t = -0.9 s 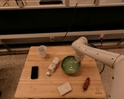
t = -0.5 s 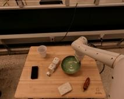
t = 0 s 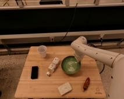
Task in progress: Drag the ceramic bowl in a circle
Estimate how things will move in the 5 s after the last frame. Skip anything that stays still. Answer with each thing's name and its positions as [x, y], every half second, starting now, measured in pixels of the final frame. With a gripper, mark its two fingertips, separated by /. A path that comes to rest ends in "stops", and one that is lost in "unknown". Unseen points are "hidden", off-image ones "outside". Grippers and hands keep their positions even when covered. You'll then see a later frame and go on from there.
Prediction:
green ceramic bowl: [71, 65] [71, 65] [72, 66] [72, 66] [72, 66] [72, 66] [72, 67] [71, 67] [72, 68] [71, 69] [71, 70]
robot's right gripper: [80, 62]/[79, 63] [80, 62]/[80, 63] [80, 62]/[80, 62] [80, 62]/[79, 62] [80, 62]/[79, 62] [80, 62]/[79, 62] [79, 62]/[79, 62] [79, 62]/[78, 62] [79, 62]/[79, 62] [78, 62]/[78, 63] [77, 62]/[77, 63]

